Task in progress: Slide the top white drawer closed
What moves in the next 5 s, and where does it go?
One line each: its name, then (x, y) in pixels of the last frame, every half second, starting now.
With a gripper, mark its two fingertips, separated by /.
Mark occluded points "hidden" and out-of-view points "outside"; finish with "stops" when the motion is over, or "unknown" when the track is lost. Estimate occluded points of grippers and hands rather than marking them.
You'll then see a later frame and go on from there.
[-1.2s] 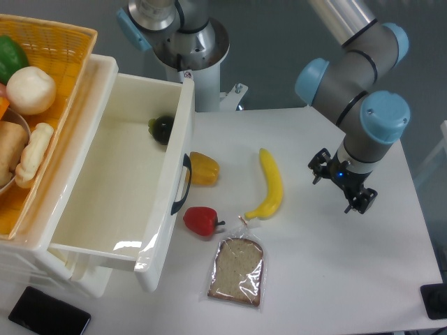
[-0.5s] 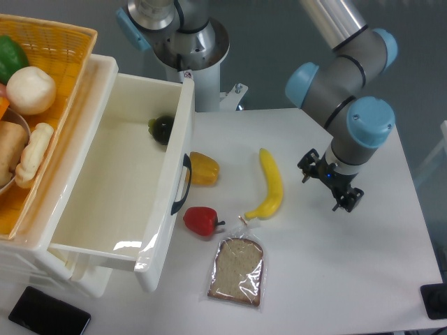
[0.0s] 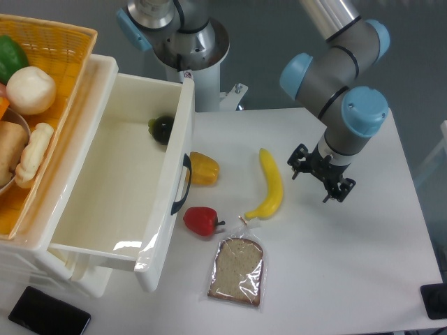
white drawer with black handle: (126, 174) (126, 174) (126, 174) (126, 174) (126, 174) (125, 174) (124, 174) (105, 172) (86, 169) (66, 167) (62, 166)
dark round mangosteen: (163, 130) (163, 130) (163, 130) (163, 130) (163, 130) (162, 130) (161, 129) (146, 127) (130, 124) (112, 121) hidden
gripper: (326, 198)/(296, 176) (286, 188)/(285, 188) (243, 192)/(243, 192) (215, 192)/(215, 192) (198, 190)/(198, 190) (195, 184)/(195, 184) (191, 181)/(191, 181) (180, 179)/(180, 179) (161, 177)/(161, 177) (136, 174)/(136, 174) (127, 174)/(127, 174)

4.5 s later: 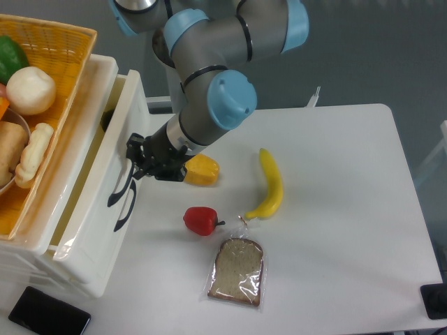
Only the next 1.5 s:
white drawer with black handle: (66, 167) (62, 166) (58, 166) (56, 165)
gripper: (136, 174)/(136, 174) (127, 174)/(127, 174) (147, 182)/(132, 172) (241, 200)/(201, 182)

